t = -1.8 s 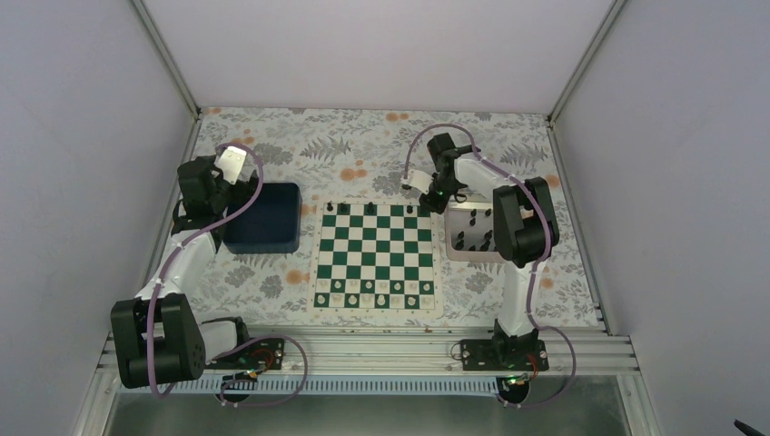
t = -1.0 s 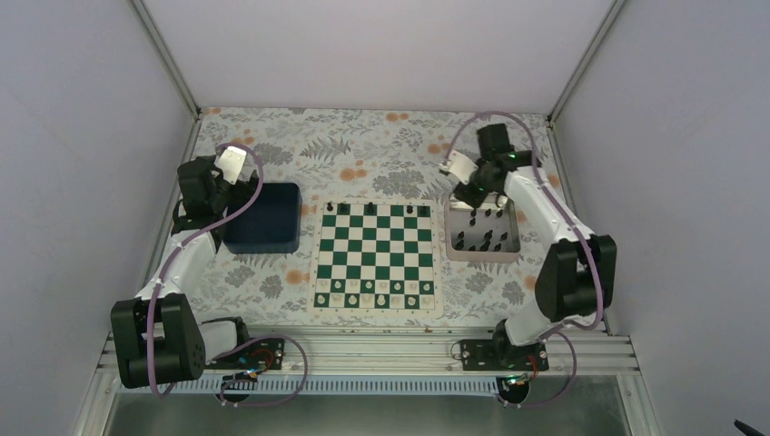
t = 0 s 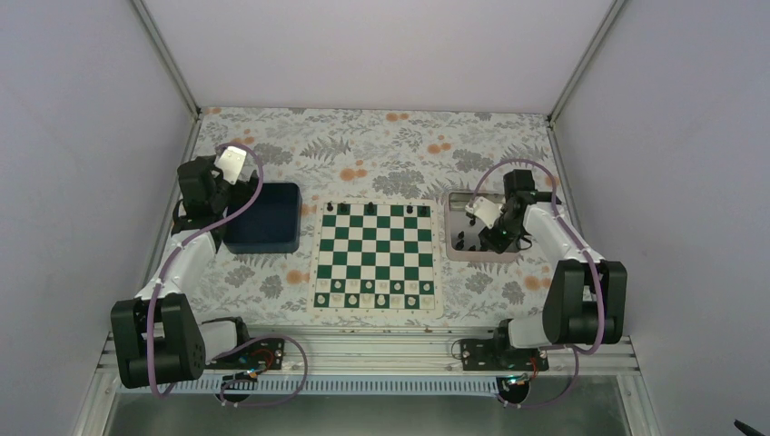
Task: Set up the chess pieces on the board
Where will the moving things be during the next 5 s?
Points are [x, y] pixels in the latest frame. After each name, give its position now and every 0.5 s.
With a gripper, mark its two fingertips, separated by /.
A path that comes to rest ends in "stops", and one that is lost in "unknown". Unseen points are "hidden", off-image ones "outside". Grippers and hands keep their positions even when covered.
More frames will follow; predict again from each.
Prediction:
tall black chess piece: [485, 246] hidden hidden hidden hidden [383, 206] stops
robot's right gripper: [484, 244]/[492, 236] [485, 246]/[492, 239] [488, 239]/[490, 237] [433, 183]/[434, 180] [382, 199]/[383, 197] [382, 203]/[383, 201] [383, 206]/[384, 203] [384, 206]/[384, 203] [391, 208]/[394, 196] [471, 194]/[480, 181] [488, 227]/[497, 217]

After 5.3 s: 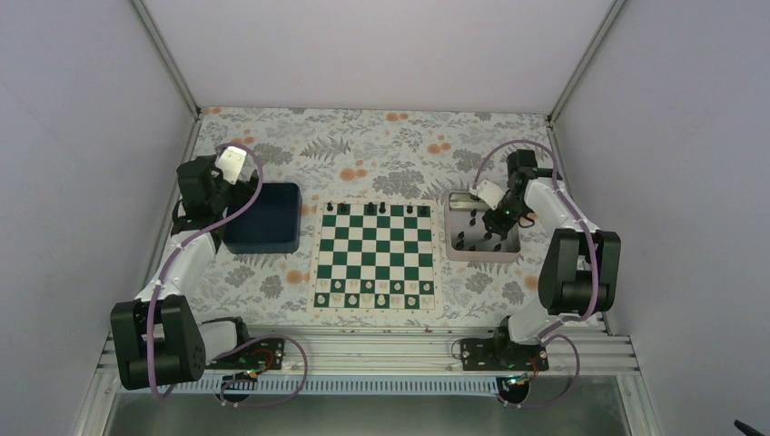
black chess bishop: [487, 236] [487, 236] hidden hidden hidden hidden [396, 209] stops
robot's right gripper: [489, 229]/[498, 219] [490, 234]/[498, 226] [490, 234]/[491, 232] [458, 187]/[459, 185] [401, 196]/[402, 194] [395, 207]/[395, 205] [397, 209]/[397, 207] [399, 209]/[400, 207] [399, 209]/[399, 207] [398, 209]/[399, 207] [396, 212]/[399, 200]

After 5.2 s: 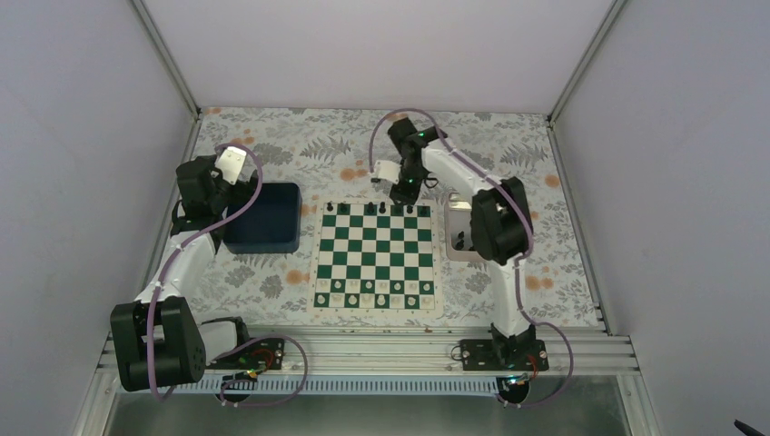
black chess bishop: [458, 245] [458, 245] [458, 245] [458, 245] [458, 245] [460, 238] hidden hidden hidden [356, 206] [356, 207]
robot's right gripper: [399, 204]/[403, 190] [489, 189]/[500, 176] [494, 229]/[504, 217] [462, 242]/[469, 231] [458, 245]/[464, 236] [461, 242]/[462, 240] [451, 199]/[451, 197] [370, 184]/[370, 182] [355, 197]/[355, 195] [356, 204]/[357, 202] [357, 205]/[357, 203]

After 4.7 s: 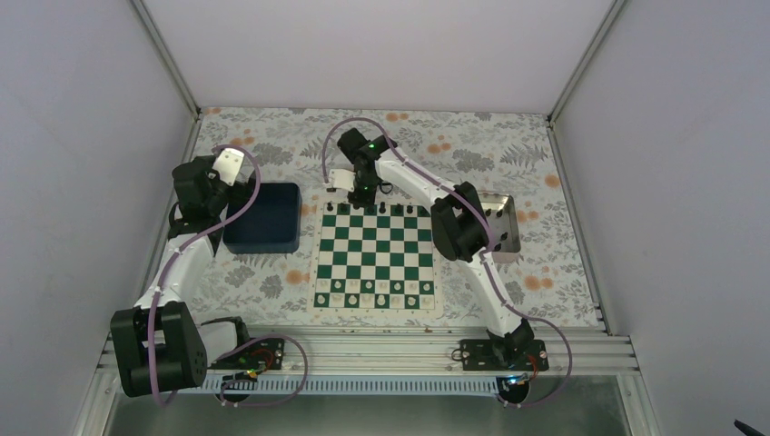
black chess pawn: hidden hidden hidden [461, 235] [461, 235] [461, 235] hidden hidden hidden hidden [424, 220]
robot's right gripper: [356, 204]/[357, 202] [357, 207]/[357, 205] [357, 214]/[360, 201] [414, 150]/[424, 131] [482, 214]/[494, 200] [462, 236]/[470, 225] [460, 238]/[466, 231] [462, 223]/[463, 222] [430, 209]/[431, 208] [425, 218]/[426, 216] [424, 219]/[425, 217]

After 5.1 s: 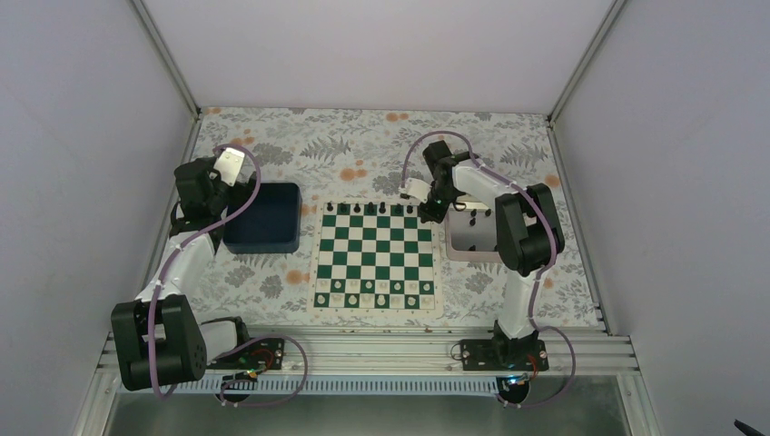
robot's right gripper: [424, 219]/[425, 217] [423, 223]/[427, 216] [462, 197]/[470, 186] [479, 223]/[487, 215] [472, 223]/[479, 216] [474, 220]/[476, 219] [442, 194]/[442, 193] [411, 221]/[411, 219] stops

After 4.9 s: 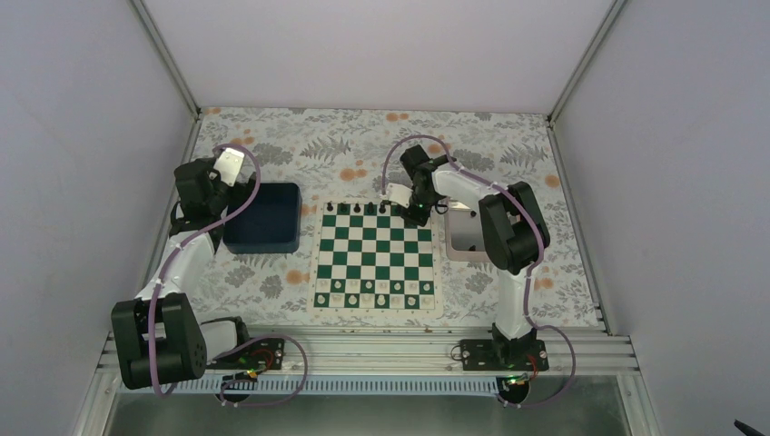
black chess pawn: [473, 213] [473, 213] [473, 213] [473, 213] hidden hidden hidden hidden hidden [396, 222] [396, 222]
robot's right gripper: [410, 221]/[411, 220] [410, 224]/[412, 218] [425, 193]/[429, 184] [482, 206]/[489, 198] [472, 214]/[479, 207] [475, 210]/[475, 209] [422, 189]/[422, 188] [398, 217]/[398, 215] stops

